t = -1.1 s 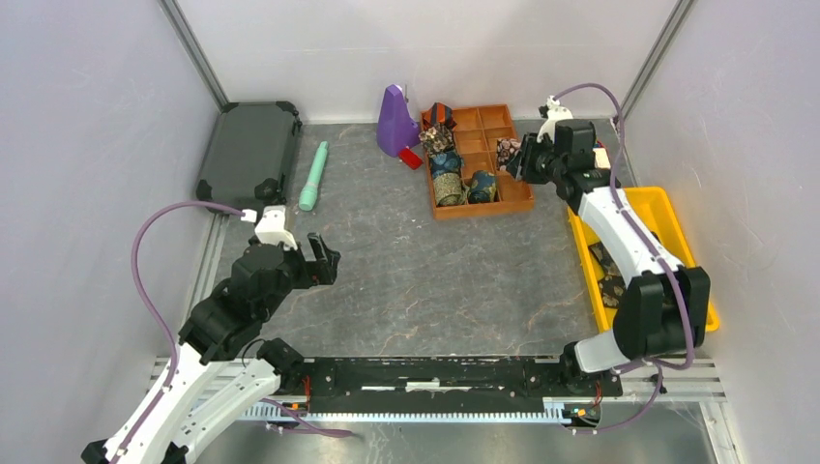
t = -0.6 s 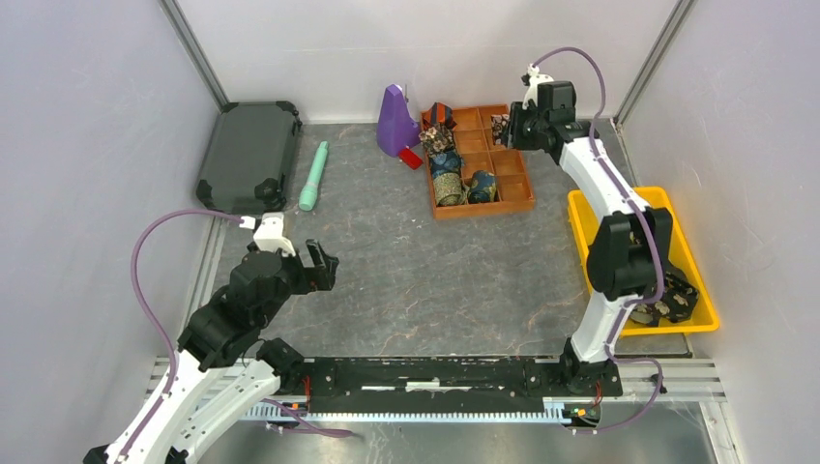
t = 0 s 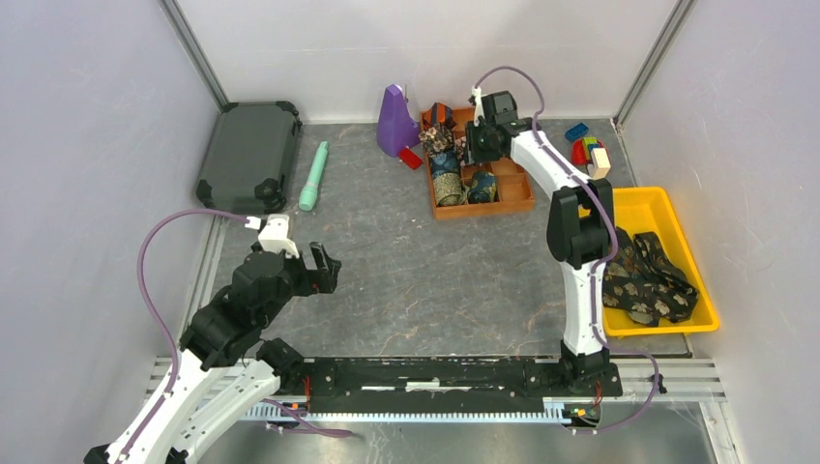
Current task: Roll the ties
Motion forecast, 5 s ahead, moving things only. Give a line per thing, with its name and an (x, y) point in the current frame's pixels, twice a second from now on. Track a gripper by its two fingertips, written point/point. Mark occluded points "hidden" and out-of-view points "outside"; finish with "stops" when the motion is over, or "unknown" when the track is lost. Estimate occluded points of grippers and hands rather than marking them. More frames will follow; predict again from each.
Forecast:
rolled dark floral tie: (468, 149) (473, 156) (473, 163) stops
robot's right gripper: (470, 160)/(478, 159) (480, 166)/(489, 164) (478, 174)/(486, 172) (474, 173)/(490, 169) (472, 157)/(496, 152) (477, 152)/(483, 151) (475, 160)/(480, 159) (466, 139)/(492, 135) (483, 127)/(517, 116) (502, 203)/(535, 190) (495, 250)/(523, 239)

